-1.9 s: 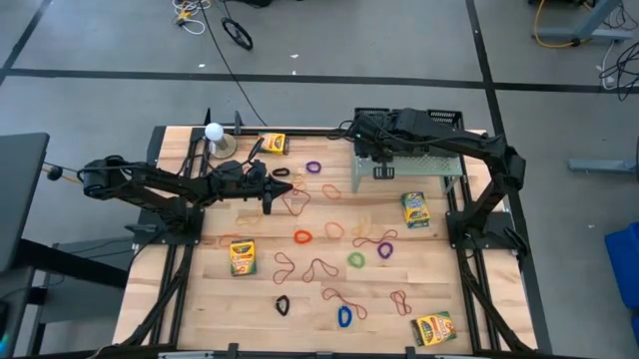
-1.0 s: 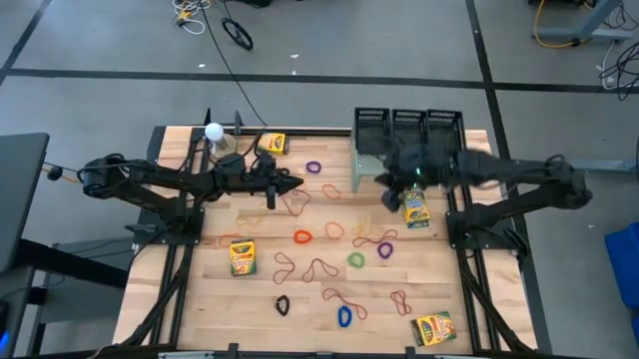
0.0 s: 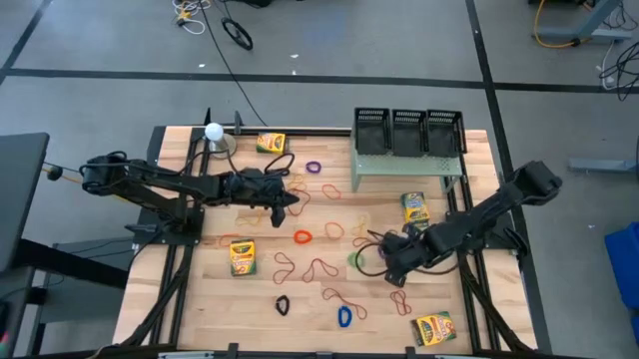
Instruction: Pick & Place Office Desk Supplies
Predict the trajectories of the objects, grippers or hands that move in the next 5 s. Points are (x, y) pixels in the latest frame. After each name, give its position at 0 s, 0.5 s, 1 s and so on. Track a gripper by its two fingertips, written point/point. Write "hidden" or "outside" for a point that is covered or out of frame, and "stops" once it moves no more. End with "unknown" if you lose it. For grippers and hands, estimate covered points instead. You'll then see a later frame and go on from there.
purple hair tie: (384, 250) hidden hidden (361, 234) (375, 196) hidden hidden hidden hidden (438, 142) (438, 142)
robot's left gripper: (299, 199)/(299, 200) (299, 200)/(299, 200) (299, 200)/(299, 200) (300, 200)/(300, 200) (301, 199)/(301, 199) (301, 199)/(301, 199) (301, 199)/(301, 199) (301, 199)/(301, 199) (301, 199)/(301, 199) (304, 195)/(304, 196) (308, 178)/(308, 178)
robot's right gripper: (388, 262)/(390, 255) (380, 262)/(382, 255) (380, 259)/(380, 259) (364, 249)/(364, 249) (371, 195)/(371, 195) (422, 135)/(422, 135) (444, 123)/(444, 123) (443, 121)/(443, 121) (444, 121)/(445, 121) (441, 123)/(449, 121) (412, 125)/(414, 124)

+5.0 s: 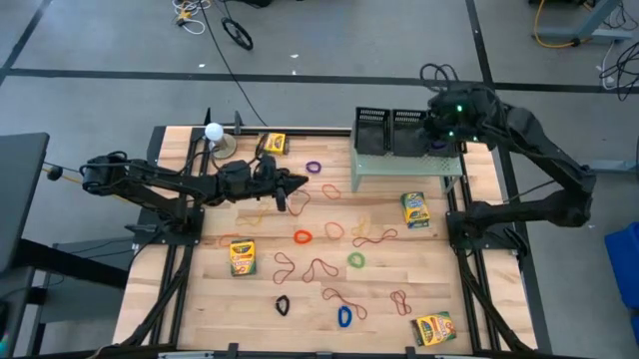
robot's left gripper: (308, 178)/(308, 178) (307, 167)/(307, 167) (308, 168)/(308, 168) (306, 176)/(306, 176) (305, 176)/(305, 176) (305, 175)/(305, 176) (306, 180)/(306, 181) (301, 196)/(301, 197) (301, 233)/(303, 236) (319, 253)/(321, 256) (316, 256)/(318, 263)
robot's right gripper: (412, 125)/(414, 124) (375, 158)/(376, 157) (368, 179)/(368, 179) (346, 147)/(346, 147) (356, 138)/(356, 137) (358, 135)/(359, 135) (361, 202)/(361, 202) (388, 241)/(390, 237) (389, 243)/(389, 239) (387, 239)/(387, 234) (384, 239)/(384, 234)

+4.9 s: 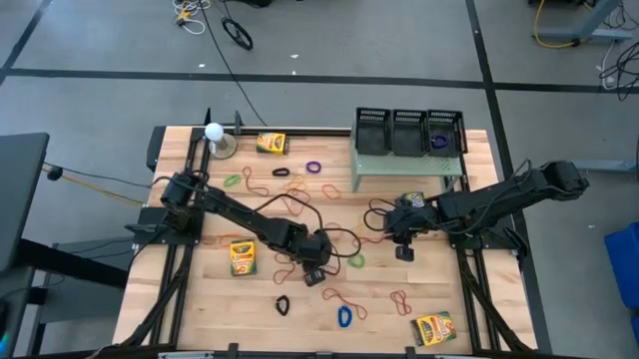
red rubber band: (319, 269) (319, 269) (315, 255) (310, 230) (309, 216) (312, 210) (316, 202) (337, 182) (378, 144) (403, 133) (404, 132)
robot's left gripper: (316, 257)/(319, 264) (317, 257)/(318, 260) (309, 245)/(309, 245) (302, 225)/(302, 225) (312, 202)/(312, 202) (313, 200)/(313, 200) (314, 200)/(314, 200) (312, 181)/(312, 184) stops
robot's right gripper: (385, 239)/(385, 234) (381, 239)/(381, 234) (379, 238)/(379, 232) (371, 234)/(374, 226) (359, 221)/(363, 214) (331, 211)/(338, 196) (317, 200)/(319, 194) (339, 181)/(339, 180) (398, 122)/(399, 122) (413, 118)/(413, 118) (404, 121)/(415, 119)

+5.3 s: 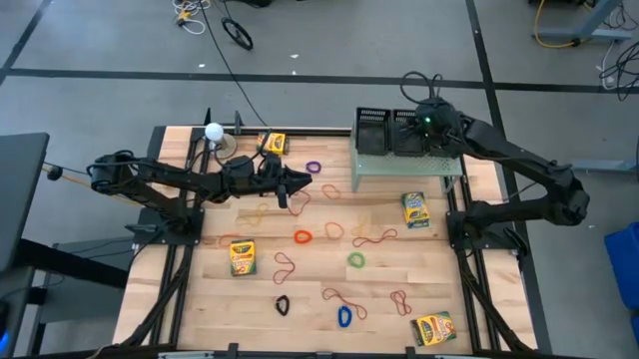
yellow crayon box: (243, 257) (243, 257) (243, 257) (243, 257) (243, 258) (262, 244) (282, 229) (291, 221) (293, 217) stops
robot's left gripper: (311, 176)/(312, 180) (308, 176)/(309, 179) (278, 215)/(278, 216) (246, 233)/(249, 240) (247, 239)/(249, 249) (250, 247)/(250, 248) (273, 228)/(273, 228) (286, 215)/(286, 216) (284, 202)/(289, 208) (280, 200)/(286, 205) (286, 207)/(289, 209)
robot's right gripper: (407, 120)/(417, 118) (403, 135)/(404, 135) (374, 191)/(374, 191) (372, 196)/(373, 196) (372, 196)/(372, 195) (372, 195)/(372, 195) (372, 195)/(372, 195) (365, 215)/(366, 213) (357, 222)/(359, 218) stops

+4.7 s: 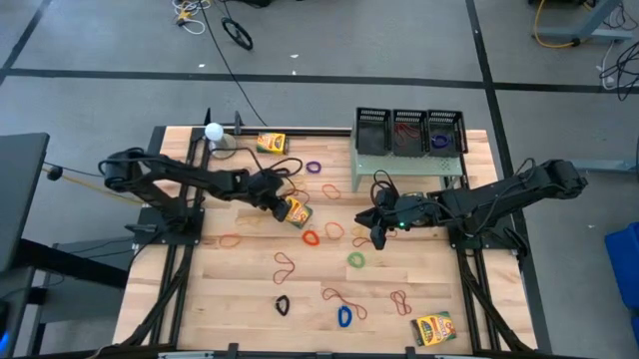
yellow crayon box: (296, 211) (298, 216) (313, 220) (318, 224) (321, 224) (321, 222) (326, 203) (324, 197) (324, 196) stops
robot's left gripper: (283, 204)/(289, 209) (289, 209)/(289, 209) (307, 207)/(307, 208) (311, 215)/(311, 215) (315, 214)/(315, 214) (314, 195)/(315, 202) (306, 189)/(306, 198) (307, 187)/(306, 193) (311, 185)/(311, 196) (318, 191)/(317, 197) (313, 188)/(312, 195)
robot's right gripper: (355, 220)/(357, 216) (355, 220)/(356, 216) (353, 219)/(357, 213) (327, 222)/(334, 214) (321, 221)/(324, 215) (322, 218)/(324, 214) (329, 200)/(331, 195) (330, 195)/(331, 190) (330, 193)/(331, 188) (330, 193)/(331, 188) (347, 185)/(352, 175)

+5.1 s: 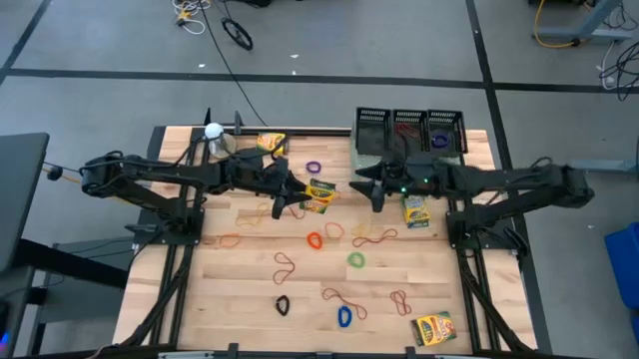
yellow crayon box: (318, 195) (321, 189) (321, 188) (342, 158) (371, 110) stops
robot's left gripper: (311, 190)/(311, 196) (314, 183)/(314, 190) (314, 181)/(315, 189) (309, 164)/(312, 175) (310, 169)/(312, 180) (310, 169)/(312, 179) (310, 169)/(312, 179) stops
robot's right gripper: (350, 183)/(356, 172) (329, 187)/(332, 169) (325, 189)/(326, 180) (349, 154)/(350, 148) (375, 111)/(377, 105) (375, 116)/(375, 110) (374, 116)/(374, 110) (374, 116)/(375, 110) (374, 116)/(376, 105) (371, 113)/(373, 101) (372, 101)/(376, 87)

